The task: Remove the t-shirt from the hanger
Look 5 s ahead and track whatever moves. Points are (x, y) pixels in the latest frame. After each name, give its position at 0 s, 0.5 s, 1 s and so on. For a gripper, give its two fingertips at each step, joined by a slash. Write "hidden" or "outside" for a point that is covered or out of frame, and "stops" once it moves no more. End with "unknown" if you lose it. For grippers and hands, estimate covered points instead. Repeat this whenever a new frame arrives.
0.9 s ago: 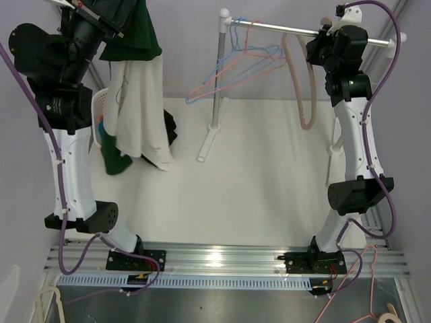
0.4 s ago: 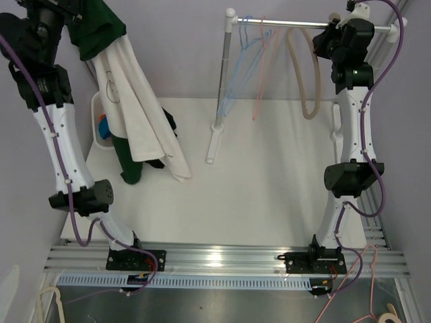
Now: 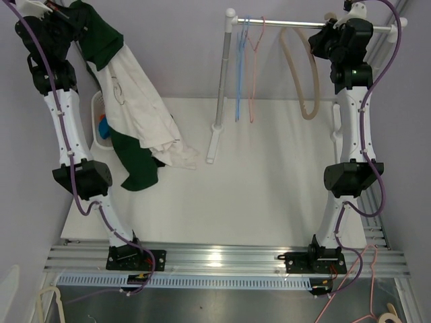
green and white t-shirt: (132, 108) (137, 122) (143, 136) (142, 136) (141, 136) (141, 136) (141, 136) (141, 136) (141, 135) (141, 133) (139, 128)
beige hanger: (303, 67) (296, 66) (282, 69) (293, 70) (295, 71) (294, 71) (293, 71) (293, 69) (292, 69) (291, 69) (289, 68)
pink wire hanger: (253, 67) (268, 67) (249, 66) (256, 68) stops
second blue wire hanger: (242, 67) (252, 66) (245, 66) (246, 68) (247, 69) (244, 69) (246, 69) (241, 68) stops
robot's left gripper: (86, 8)/(86, 8) (102, 43)/(102, 43) (120, 102)/(124, 95) (111, 98)/(122, 80) (98, 74)/(115, 54) (153, 148)/(173, 134) (166, 165)/(184, 155) (156, 160)/(174, 152) (152, 151)/(170, 148) (157, 157)/(157, 157) (152, 129)/(153, 128)
robot's right gripper: (311, 40)/(311, 40) (302, 41)/(302, 41) (285, 43)/(286, 43) (280, 45)/(297, 46) (300, 38)/(328, 40) (306, 71)/(335, 74) (304, 87)/(332, 87) (297, 96)/(323, 95) (296, 99)/(321, 95) (292, 98)/(316, 94) (291, 98)/(315, 94)

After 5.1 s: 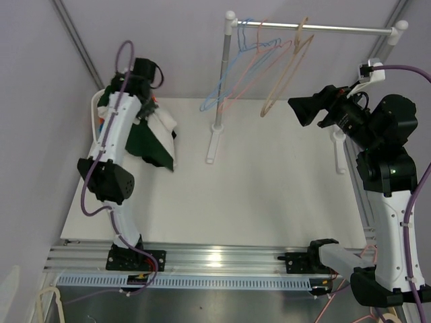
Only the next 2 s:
green and white t-shirt: (137, 122) (124, 120) stops
robot's left gripper: (144, 118)/(145, 117) (107, 107)/(108, 107) (124, 125)/(141, 111) (112, 93)/(134, 77) (122, 162)/(147, 159)
robot's right gripper: (291, 99)/(314, 94) (287, 96)/(309, 93) (285, 94)/(306, 91) (286, 96)/(308, 92) (287, 133)/(308, 133)

